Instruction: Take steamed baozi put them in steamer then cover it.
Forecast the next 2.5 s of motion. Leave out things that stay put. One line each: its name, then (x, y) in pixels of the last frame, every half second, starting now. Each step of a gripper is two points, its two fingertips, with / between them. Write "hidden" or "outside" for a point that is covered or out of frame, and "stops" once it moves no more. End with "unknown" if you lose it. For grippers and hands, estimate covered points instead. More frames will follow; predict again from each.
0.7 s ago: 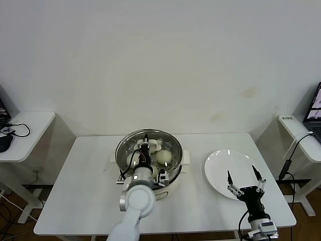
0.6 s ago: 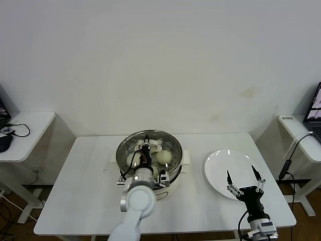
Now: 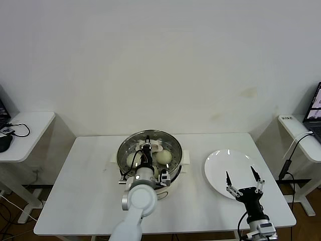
robot's left gripper: (148, 135)/(148, 137) (149, 136)/(149, 137) (148, 133)/(150, 143) (138, 136)/(145, 151) (99, 155)/(123, 164) (76, 189)/(102, 189)
robot's right gripper: (251, 167)/(228, 171) (250, 167)/(227, 171) (249, 168)/(226, 172) (248, 170)/(225, 175) (243, 180)/(221, 185) (232, 196)/(212, 203)

